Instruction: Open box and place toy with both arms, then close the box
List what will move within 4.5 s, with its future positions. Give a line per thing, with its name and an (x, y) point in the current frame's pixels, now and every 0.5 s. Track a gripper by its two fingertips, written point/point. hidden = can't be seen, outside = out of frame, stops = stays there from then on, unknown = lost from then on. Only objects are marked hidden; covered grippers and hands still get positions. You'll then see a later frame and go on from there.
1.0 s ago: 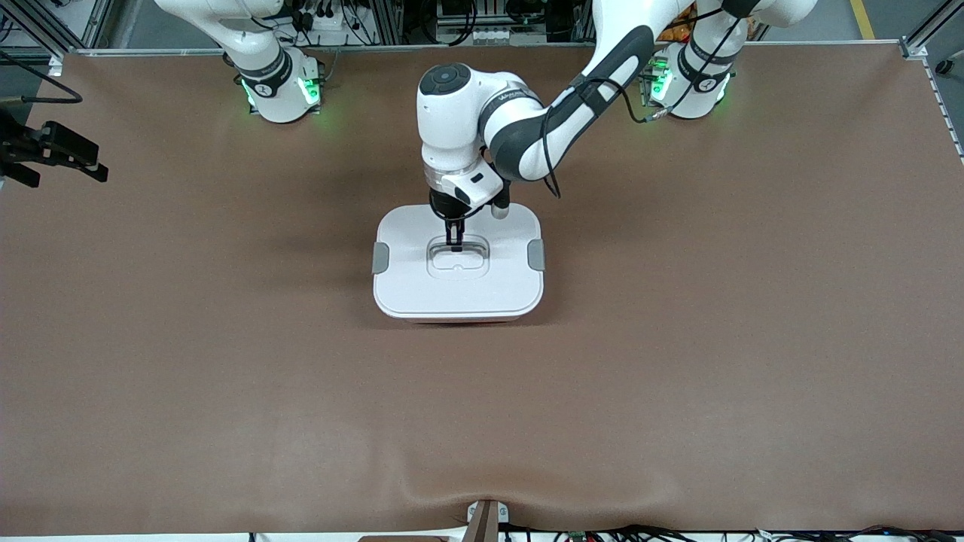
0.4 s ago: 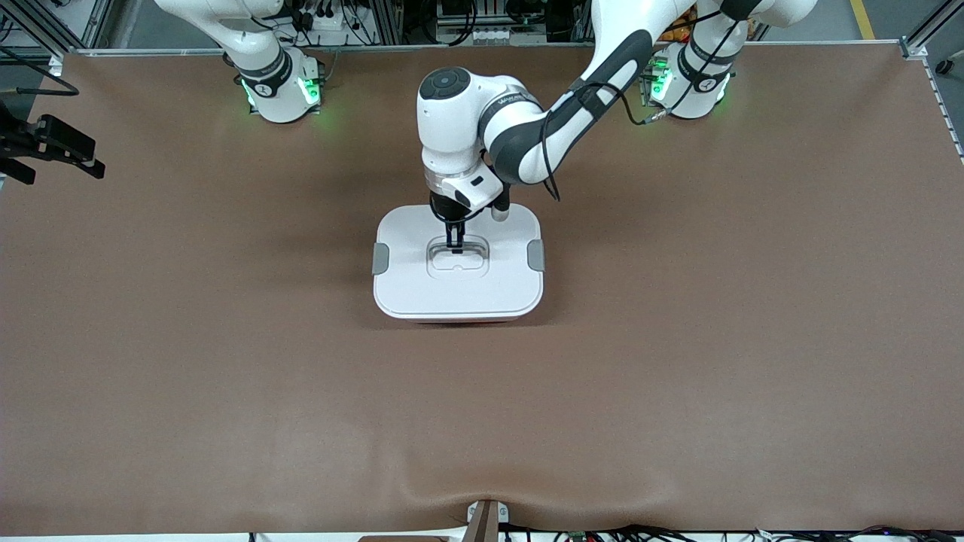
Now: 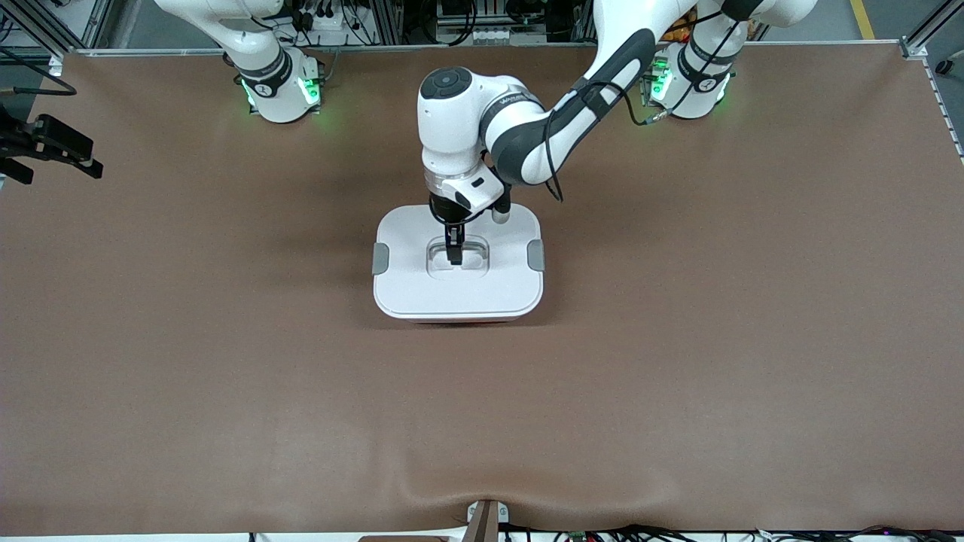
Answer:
robot's left gripper: (455, 262)/(455, 240) (464, 243)/(467, 206) (539, 248)/(559, 206) (638, 268)/(674, 230) (708, 273)/(753, 243) (775, 238)/(829, 216) (812, 204)/(874, 192) (823, 173)/(888, 167) (805, 153)/(871, 150) (806, 155)/(873, 152)
robot's right gripper: (33, 178)/(98, 173) (35, 179)/(100, 173) (53, 178)/(111, 169) (91, 162)/(155, 151) (133, 141)/(201, 133) (79, 137)/(146, 137) (54, 132)/(120, 137) (53, 132)/(118, 136) (62, 132)/(126, 135) (62, 132)/(126, 135)

